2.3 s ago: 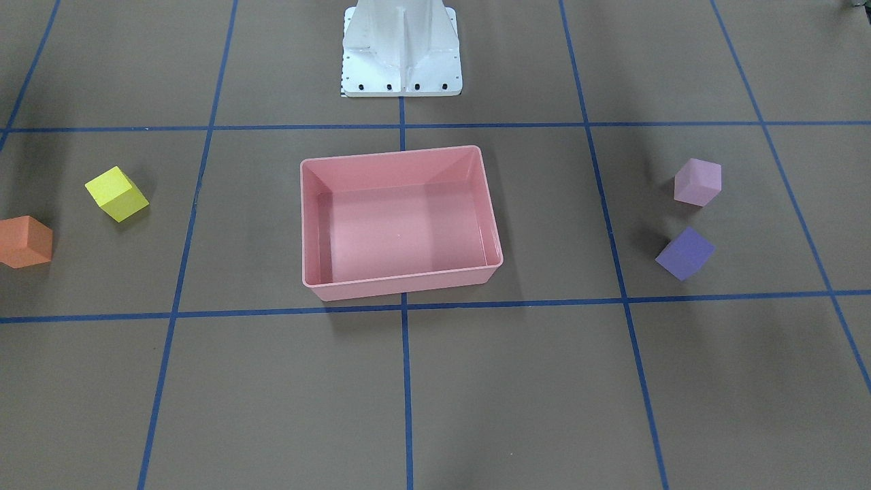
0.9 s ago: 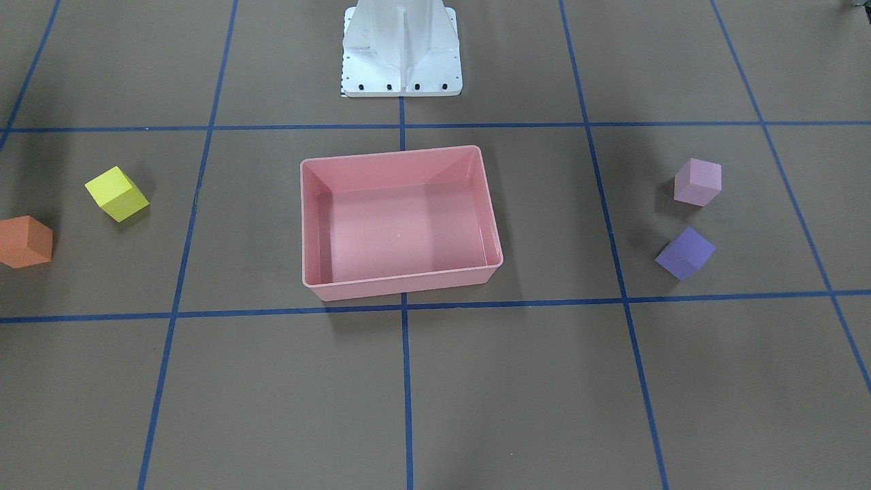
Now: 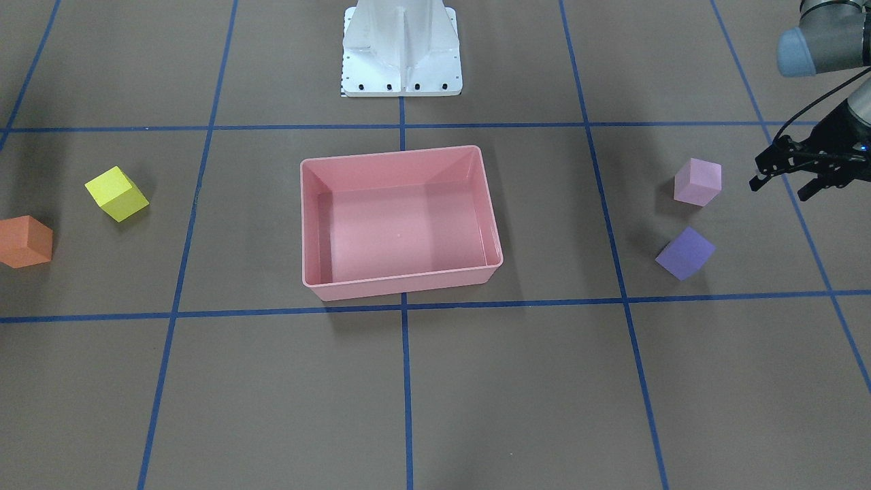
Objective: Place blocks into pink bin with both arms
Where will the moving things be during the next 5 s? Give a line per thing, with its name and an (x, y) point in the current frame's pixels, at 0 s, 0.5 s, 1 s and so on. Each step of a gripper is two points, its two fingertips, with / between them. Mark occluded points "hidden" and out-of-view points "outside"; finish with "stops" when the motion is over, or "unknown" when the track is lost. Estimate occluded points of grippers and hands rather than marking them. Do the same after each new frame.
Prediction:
pink block: (697, 181) (697, 181) (697, 181) (697, 181) (697, 179) (697, 178) (692, 174) (678, 164) (663, 154) (647, 147) (627, 144)
robot's left gripper: (800, 198)/(754, 189) (762, 195)/(717, 186) (739, 192)/(696, 183) (728, 188)/(685, 179) (718, 185)/(676, 176) (720, 180)/(681, 172) (711, 163)/(686, 158) (715, 145)/(688, 141) (697, 144)/(667, 141) (648, 138)/(617, 137) (613, 131)/(583, 131)
robot's right gripper: outside outside outside outside outside outside outside outside (80, 204)/(24, 234) (121, 186)/(75, 218) (128, 187)/(83, 216)

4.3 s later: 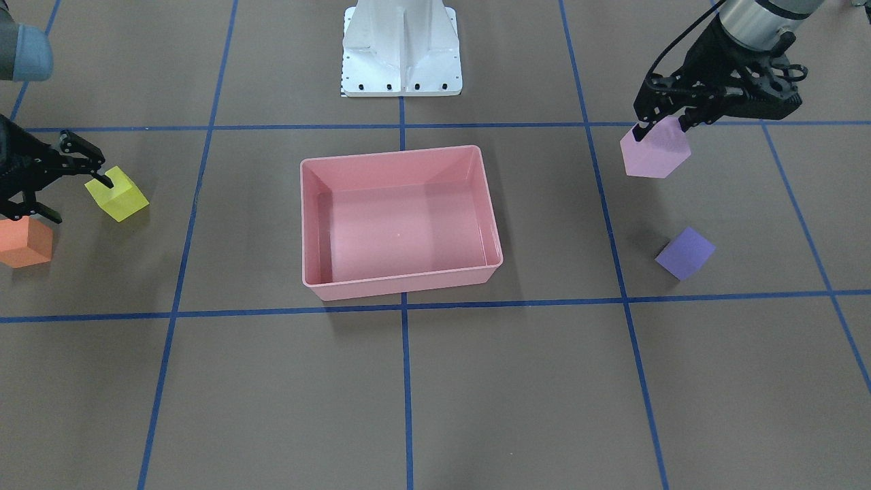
pink block: (655, 148) (634, 145) (614, 142) (600, 140) (598, 140) (571, 134) (516, 134) (429, 150) (396, 172) (363, 194) (340, 210)
yellow block: (117, 193) (117, 193) (117, 193) (117, 193) (117, 193) (108, 194) (92, 197) (82, 199) (128, 191) (174, 183) (231, 173)
robot's left gripper: (667, 142)/(637, 140) (622, 133)/(591, 132) (611, 133)/(581, 132) (611, 133)/(580, 133) (609, 133)/(579, 133) (607, 133)/(576, 132) (527, 121)/(497, 121) (437, 144)/(405, 147) (427, 153)/(371, 157) (505, 155)/(446, 153) (643, 184)/(586, 182)
robot's right gripper: (111, 190)/(63, 222) (126, 188)/(81, 217) (138, 184)/(94, 211) (140, 186)/(96, 211) (136, 187)/(92, 211) (134, 191)/(105, 207) (111, 189)/(80, 205) (81, 195)/(50, 211) (66, 194)/(35, 211) (125, 185)/(91, 203) (263, 168)/(227, 179)

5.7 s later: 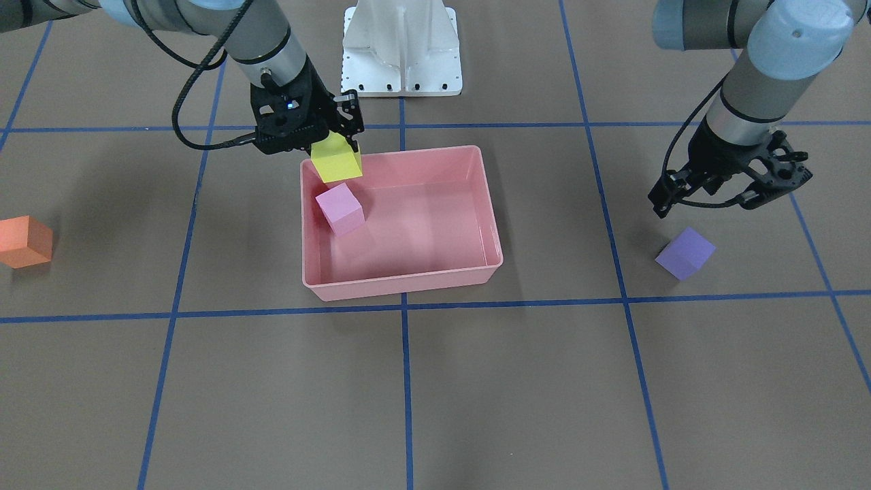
yellow block: (336, 155) (365, 171) (394, 187) (414, 200) (415, 211) (416, 218) (420, 220) stops
purple block: (685, 253) (685, 253) (685, 253) (685, 253) (685, 253) (685, 253) (685, 253) (685, 253) (680, 247) (671, 234) (662, 221)
robot's left gripper: (705, 193)/(658, 213) (714, 217)/(675, 244) (719, 232)/(681, 259) (731, 245)/(694, 272) (735, 241)/(700, 268) (720, 239)/(688, 267) (712, 240)/(679, 267) (701, 238)/(668, 264) (700, 240)/(678, 258) (736, 226)/(711, 243) (700, 214)/(669, 230)
robot's right gripper: (354, 155)/(320, 164) (392, 165)/(359, 174) (418, 181)/(385, 188) (432, 198)/(399, 205) (432, 200)/(399, 208) (437, 195)/(389, 207) (436, 195)/(385, 207) (429, 192)/(378, 204) (377, 198)/(323, 211) (204, 226)/(141, 239) (57, 229)/outside

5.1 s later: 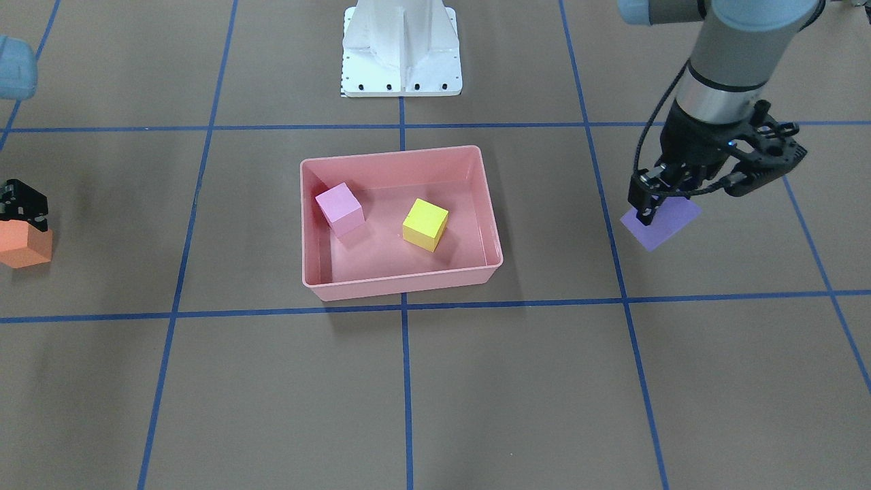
purple block: (660, 218) (563, 197) (499, 183) (490, 180) (481, 178) (470, 179) (459, 183) (448, 187) (441, 189) (435, 190) (430, 192)
orange block: (24, 241) (24, 241) (24, 241) (24, 241) (24, 241) (24, 242) (22, 243) (21, 245) (79, 238) (160, 228) (240, 218)
robot's left gripper: (672, 206)/(640, 222) (550, 180)/(518, 194) (511, 177)/(479, 190) (502, 174)/(470, 187) (496, 172)/(464, 185) (479, 172)/(448, 184) (465, 175)/(434, 188) (467, 167)/(417, 187) (466, 167)/(415, 186) (535, 169)/(480, 184) (658, 175)/(597, 184)
robot's right gripper: (44, 229)/outside (18, 254)/outside (15, 255)/outside (22, 246)/outside (45, 240)/outside (46, 240)/outside (45, 236)/outside (45, 233)/outside (23, 240)/outside (54, 235)/(10, 243) (264, 212)/(225, 213)

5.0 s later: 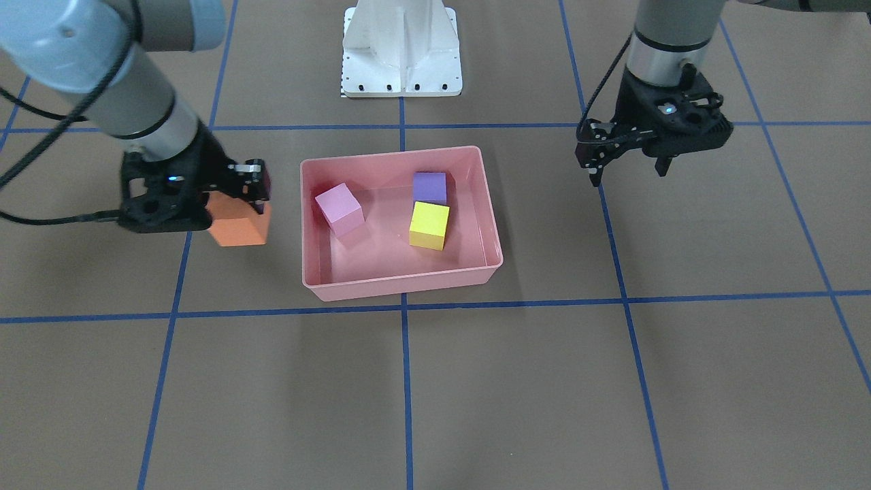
orange block: (238, 219) (311, 195) (376, 175) (377, 183) (379, 191) stops
robot's left gripper: (654, 175)/(594, 184) (734, 182)/(671, 186) (743, 185)/(680, 189) (745, 186)/(682, 190) (810, 179)/(743, 180) outside/(858, 175) outside outside outside outside outside
robot's right gripper: (258, 213)/(219, 215) (375, 181)/(341, 181) (395, 171)/(362, 172) (400, 174)/(349, 175) (277, 208)/(217, 211) (59, 216)/outside outside outside outside outside outside

